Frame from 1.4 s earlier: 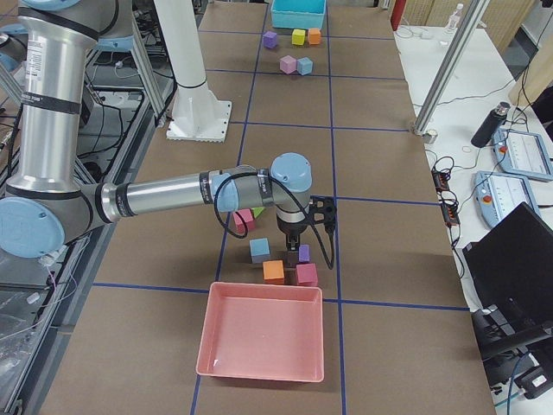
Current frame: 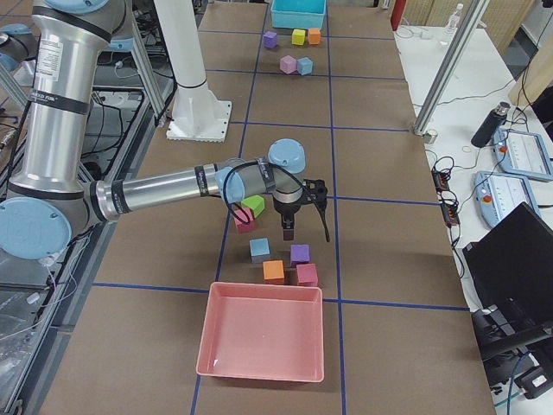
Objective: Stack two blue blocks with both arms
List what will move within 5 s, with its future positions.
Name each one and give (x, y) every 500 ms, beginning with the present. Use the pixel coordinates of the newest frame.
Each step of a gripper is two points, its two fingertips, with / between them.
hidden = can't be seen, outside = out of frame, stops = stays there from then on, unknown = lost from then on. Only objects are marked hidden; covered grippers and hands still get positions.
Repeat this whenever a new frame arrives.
light blue block: (259, 250) (259, 250) (259, 250) (259, 250) (259, 250) (260, 248) (263, 233) (291, 195) (316, 159) (310, 142) (305, 125)
robot's right gripper: (287, 212)/(289, 238) (271, 218)/(271, 242) (263, 235)/(264, 258) (259, 236)/(260, 259) (257, 238)/(258, 260) (254, 243)/(255, 261) (257, 229)/(258, 242) (282, 192)/(284, 207) (311, 143)/(313, 155) (306, 115)/(307, 123) (300, 111)/(300, 118)

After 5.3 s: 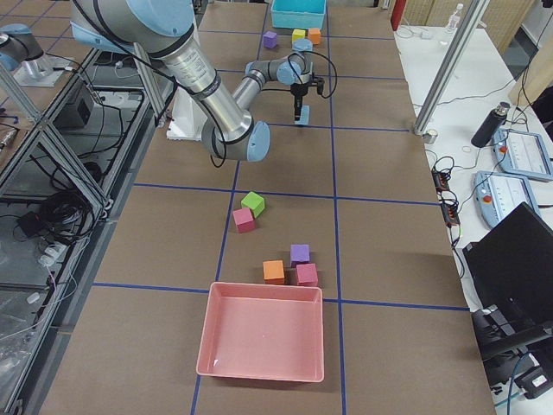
robot's left gripper: outside outside outside outside outside outside (326, 7)/(321, 13) (320, 26)/(321, 31) (312, 41)/(317, 47) (302, 61)/(309, 68) (299, 63)/(306, 72)
robot's right gripper: (297, 114)/(297, 120) (295, 116)/(295, 123) (295, 118)/(295, 125) (295, 114)/(295, 124) (301, 96)/(301, 109) (324, 106)/(327, 120) (331, 154)/(340, 171) (315, 219)/(330, 242) (281, 263)/(291, 292) (275, 268)/(283, 298) (274, 269)/(282, 299)

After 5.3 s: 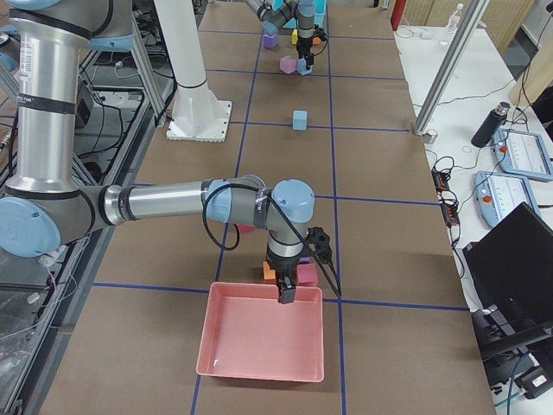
light blue block: (304, 66) (304, 66) (307, 66) (309, 70) (309, 85) (308, 97) (306, 105) (303, 107) stops
robot's left gripper: (300, 65)/(307, 74) (302, 68)/(308, 77) (303, 70)/(306, 76) (311, 71)/(313, 77) (310, 87)/(309, 94) (313, 101)/(311, 108) (308, 107)/(306, 115) (305, 109)/(303, 116) (303, 110)/(301, 117) stops

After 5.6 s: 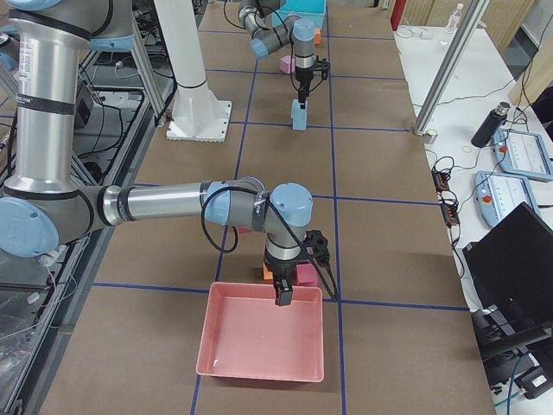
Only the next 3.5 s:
robot's left gripper: (306, 100)/(302, 111) (320, 70)/(318, 78) (327, 36)/(323, 44) (318, 6)/(314, 14) outside/(306, 7) (307, 1)/(303, 6) stops

